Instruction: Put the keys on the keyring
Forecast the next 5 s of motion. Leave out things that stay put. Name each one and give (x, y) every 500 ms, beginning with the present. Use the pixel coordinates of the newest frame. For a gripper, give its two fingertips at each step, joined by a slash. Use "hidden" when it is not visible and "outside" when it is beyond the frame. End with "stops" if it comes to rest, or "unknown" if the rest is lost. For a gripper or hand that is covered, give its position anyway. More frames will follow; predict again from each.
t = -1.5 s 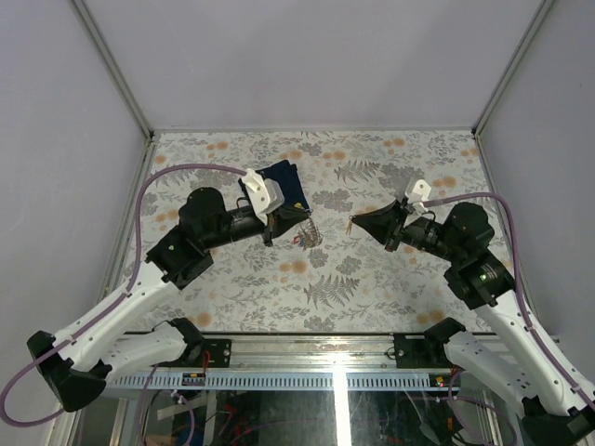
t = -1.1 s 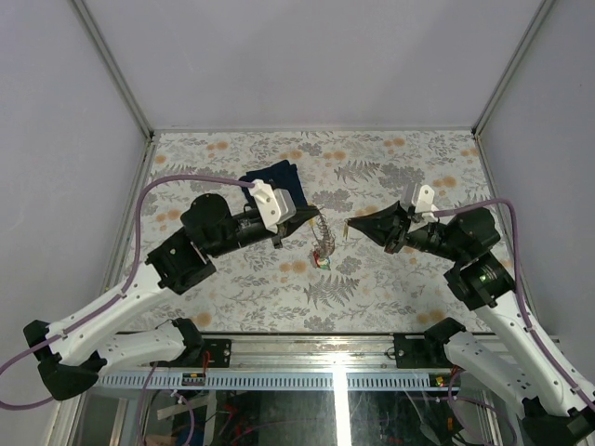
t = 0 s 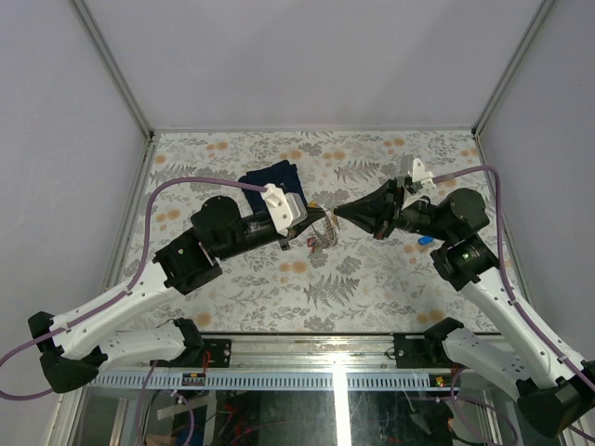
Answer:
large keyring with clips and keys: (323, 232) (322, 232) (321, 231) (321, 230) (320, 229) (320, 230) (321, 233) (321, 249) (326, 256) (329, 261) (329, 260)
key with yellow tag: (336, 220) (334, 218) (332, 217) (330, 215) (328, 212) (326, 212) (326, 216) (326, 232) (333, 244) (336, 248) (337, 250)
robot's left gripper: (325, 212)/(325, 212) (325, 211)/(325, 211) (325, 210)/(325, 210) (324, 209)/(324, 209) (323, 208)/(323, 208) (322, 207)/(322, 207) (322, 208)/(322, 208) (322, 224)/(322, 224) (328, 237)/(328, 237) (331, 239)/(331, 239) (332, 240)/(332, 240)
robot's right gripper: (335, 210)/(335, 210) (332, 208)/(332, 208) (332, 208)/(332, 208) (332, 205)/(332, 205) (331, 203)/(331, 203) (328, 204)/(328, 204) (330, 204)/(333, 199) (346, 220)/(348, 208) (339, 235)/(337, 223) (336, 238)/(335, 228) (335, 240)/(334, 235)

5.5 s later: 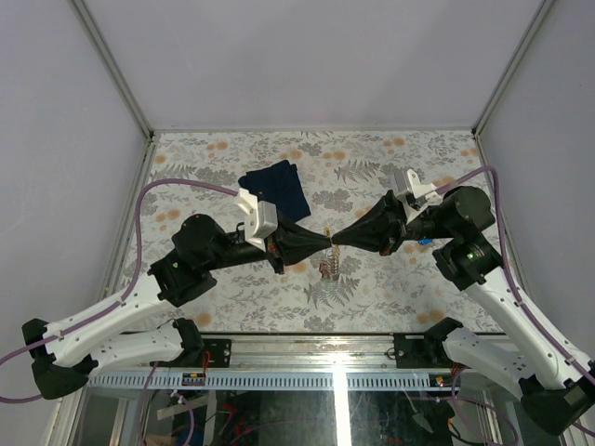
large keyring with clips and keys: (330, 261) (335, 260) (343, 258) (337, 274) (335, 275) (330, 273) (321, 262) (323, 253) stops
key with yellow tag: (337, 252) (344, 250) (352, 251) (347, 263) (345, 266) (341, 260) (331, 244) (327, 239) stops
robot's left gripper: (332, 240)/(333, 241) (323, 233)/(325, 243) (328, 237)/(330, 246) (337, 245)/(338, 253) (340, 253)/(340, 256) (339, 256)/(339, 256) (327, 239)/(327, 239) (325, 229)/(325, 229) stops
robot's right gripper: (333, 239)/(333, 239) (341, 237)/(341, 237) (348, 240)/(348, 240) (342, 253)/(342, 253) (340, 256)/(340, 256) (336, 257)/(337, 246) (342, 229)/(348, 220) (324, 226)/(330, 223) (328, 226)/(331, 224) (332, 225)/(332, 225) (335, 224)/(335, 224)

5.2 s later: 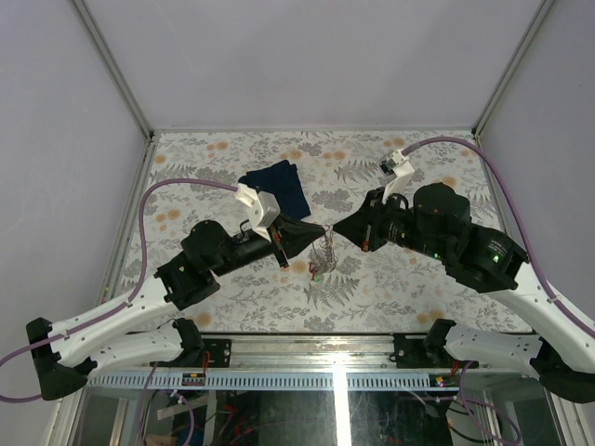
large keyring with clips and keys: (323, 255) (324, 250) (324, 255) (327, 273) (329, 284) (329, 284) (326, 286) (331, 278) (342, 285) (333, 284) (337, 289)
key with yellow tag: (331, 237) (328, 238) (329, 242) (333, 259) (335, 270) (335, 270) (333, 270) (340, 266) (360, 272) (362, 277) (359, 279)
robot's left gripper: (326, 229)/(326, 229) (326, 229)/(326, 229) (325, 232)/(325, 232) (331, 252)/(331, 252) (334, 260)/(334, 260) (334, 261)/(334, 261) (334, 261)/(334, 261) (333, 248)/(333, 257) (332, 253)/(334, 263) (341, 263)/(341, 272) (344, 268)/(344, 271)
robot's right gripper: (335, 226)/(335, 226) (333, 229)/(335, 228) (339, 231)/(345, 225) (339, 256)/(343, 237) (336, 265)/(337, 251) (334, 266)/(334, 256) (332, 263)/(332, 263) (337, 257)/(337, 257) (348, 264)/(348, 264) (346, 270)/(346, 270) (344, 273)/(344, 273)

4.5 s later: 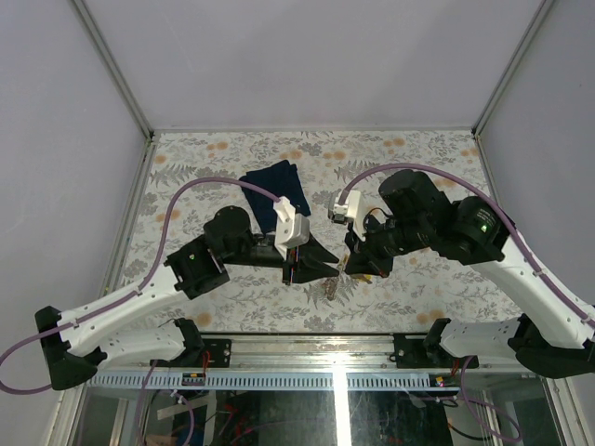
large keyring with clips and keys: (333, 283) (337, 289) (338, 290) (339, 290) (332, 283) (321, 270) (323, 267) (322, 263) (323, 261) (323, 263) (323, 269)
key with yellow tag: (362, 277) (359, 279) (359, 280) (359, 279) (349, 271) (332, 255) (330, 252) (331, 254) (331, 255) (330, 258) (328, 261)
robot's left gripper: (341, 264)/(341, 272) (344, 268)/(344, 270) (344, 269)/(344, 271) (344, 269)/(344, 271) (339, 266)/(339, 266) (329, 246)/(329, 246) (329, 243)/(329, 243) (328, 240)/(328, 240) (327, 240)/(327, 240) (324, 239)/(324, 239) (325, 245)/(325, 245)
robot's right gripper: (346, 270)/(346, 270) (344, 273)/(344, 273) (344, 273)/(344, 273) (344, 271)/(344, 271) (343, 265)/(345, 258) (339, 243)/(343, 237) (332, 241)/(332, 240) (334, 238)/(334, 238) (331, 242)/(332, 242) (343, 237)/(347, 231) (332, 248)/(334, 234)

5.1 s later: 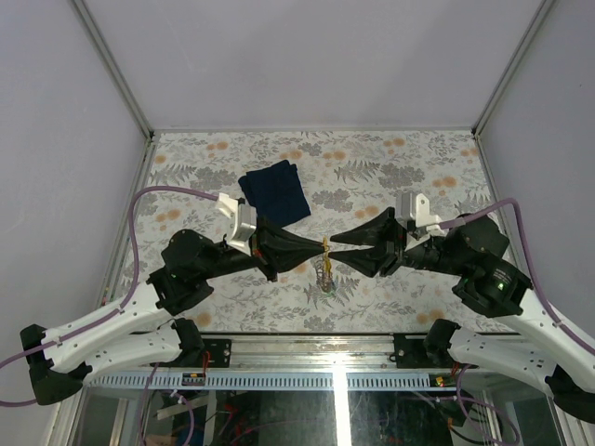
large keyring with clips and keys: (324, 272) (321, 270) (317, 278) (319, 278) (324, 280) (332, 281) (333, 283) (332, 286) (332, 288) (335, 287) (327, 278)
key with yellow tag: (327, 262) (328, 265) (327, 268) (327, 271) (332, 273) (342, 275) (343, 277) (342, 281) (341, 283) (341, 280) (334, 267)
robot's left gripper: (326, 247)/(326, 247) (325, 248)/(325, 248) (325, 254)/(325, 254) (327, 255)/(327, 255) (325, 249)/(325, 255) (323, 248)/(324, 257) (333, 252)/(335, 263) (340, 259)/(340, 267) (341, 264)/(341, 266) (342, 265)/(342, 265) (326, 250)/(326, 250)
robot's right gripper: (328, 252)/(330, 238) (327, 256)/(328, 243) (329, 257)/(331, 244) (324, 258)/(325, 255) (328, 259)/(328, 259) (339, 262)/(339, 262) (343, 266)/(343, 266) (343, 269)/(343, 269) (342, 268)/(342, 268) (342, 267)/(342, 267) (350, 246)/(354, 236)

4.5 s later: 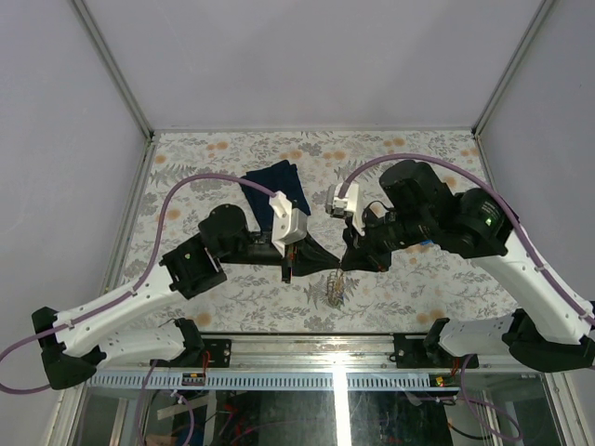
large keyring with clips and keys: (336, 287) (327, 278) (318, 268) (313, 262) (314, 261) (315, 261) (315, 262) (311, 260) (316, 260) (320, 269) (318, 268)
key with yellow tag: (341, 280) (333, 267) (325, 253) (320, 246) (320, 247) (320, 248) (321, 250) (318, 251) (315, 248) (325, 255) (325, 258)
robot's left gripper: (342, 264)/(342, 264) (325, 249)/(325, 249) (316, 235)/(316, 235) (314, 232)/(314, 232) (316, 233)/(316, 233) (316, 233)/(316, 233) (317, 233)/(317, 233) (318, 234)/(318, 234) (318, 236)/(318, 236) (323, 241)/(323, 241) (323, 243)/(323, 243)
robot's right gripper: (342, 267)/(342, 265) (350, 245)/(354, 236) (327, 242)/(332, 236) (329, 234)/(332, 228) (323, 235)/(324, 233) (324, 234)/(324, 234) (326, 235)/(326, 235) (320, 238)/(321, 236) (346, 241)/(349, 232) (328, 248)/(330, 237) (322, 247)/(323, 242)

